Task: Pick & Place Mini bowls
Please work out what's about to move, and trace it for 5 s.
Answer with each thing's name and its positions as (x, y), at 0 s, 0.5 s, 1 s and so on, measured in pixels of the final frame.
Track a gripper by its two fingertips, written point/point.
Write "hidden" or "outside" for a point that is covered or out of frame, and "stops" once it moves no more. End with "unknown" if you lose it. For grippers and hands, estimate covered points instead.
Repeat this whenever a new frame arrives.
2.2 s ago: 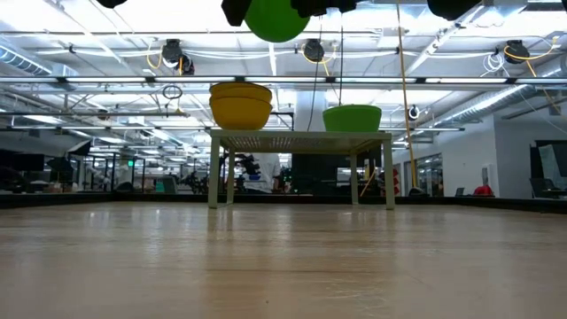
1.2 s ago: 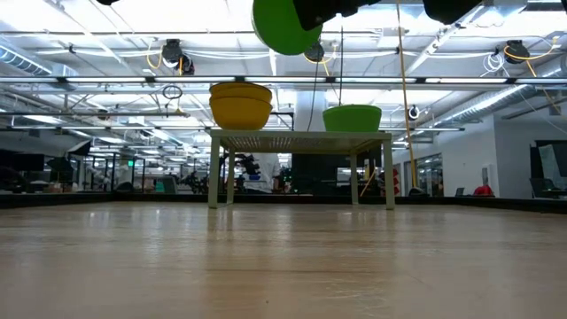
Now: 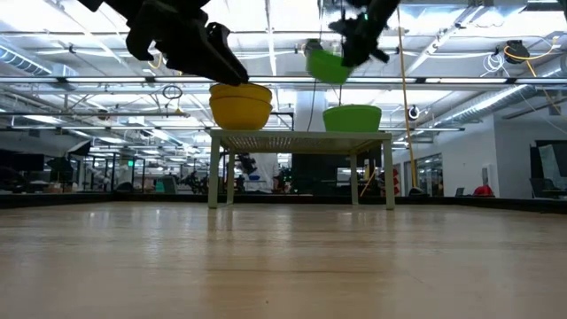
green mini bowl: (329, 66) (339, 90) (350, 104) (352, 113) stops
robot's left gripper: (249, 79)/(240, 82) (246, 84)/(236, 87) (244, 85)/(236, 88) (244, 85)/(235, 88) (244, 85)/(237, 87) (190, 13)/(177, 9) (131, 44)/(120, 37) (141, 60)/(130, 50) (145, 78)/(133, 68) stops
robot's right gripper: (340, 70)/(340, 70) (350, 97)/(350, 97) (362, 112)/(362, 112) (360, 114)/(364, 117) (357, 75)/(364, 82) (386, 30)/(387, 37) (433, 22)/(432, 25) (432, 44)/(432, 44) (428, 94)/(428, 94) stops

